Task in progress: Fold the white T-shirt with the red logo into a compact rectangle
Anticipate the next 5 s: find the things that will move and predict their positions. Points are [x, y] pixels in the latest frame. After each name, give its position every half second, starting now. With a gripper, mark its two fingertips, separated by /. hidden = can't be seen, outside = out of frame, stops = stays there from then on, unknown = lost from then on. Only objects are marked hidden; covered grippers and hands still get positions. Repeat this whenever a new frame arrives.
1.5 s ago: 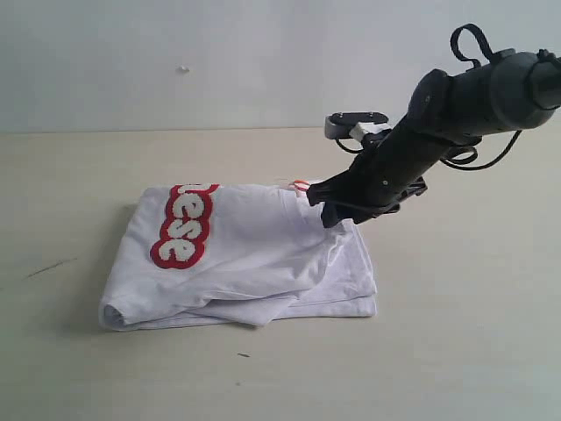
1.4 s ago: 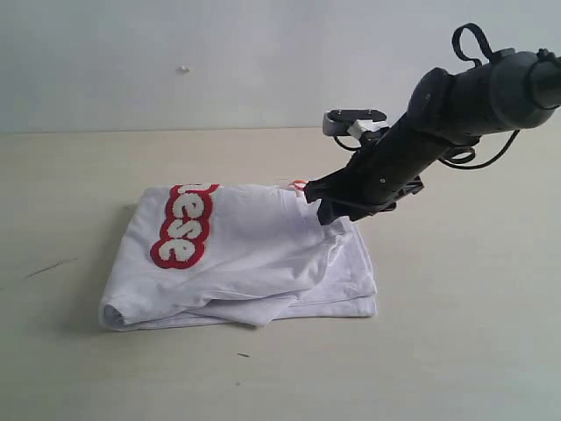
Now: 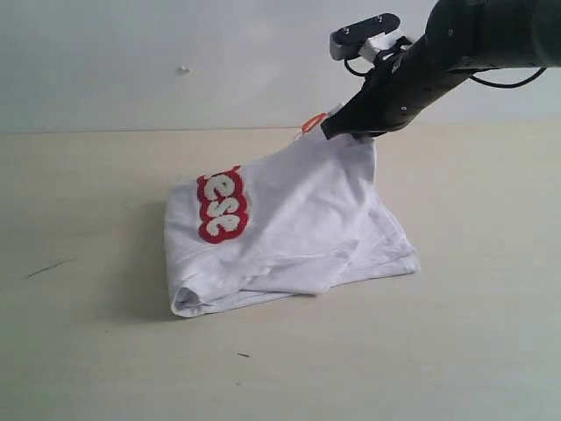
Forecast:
white T-shirt with red logo: [286, 228] [284, 232] [282, 236] [275, 246] [261, 263] [263, 262] [269, 257] [275, 251] stops
robot's right gripper: [356, 133]/[357, 132] [371, 149]/[391, 138] [325, 191]/[325, 191] [297, 254]/[297, 253] [244, 295]/[244, 294] [298, 263]/[298, 262] [213, 309]/[214, 309] [187, 298]/[188, 298] [163, 283]/[164, 283] [177, 114]/[177, 114] outside

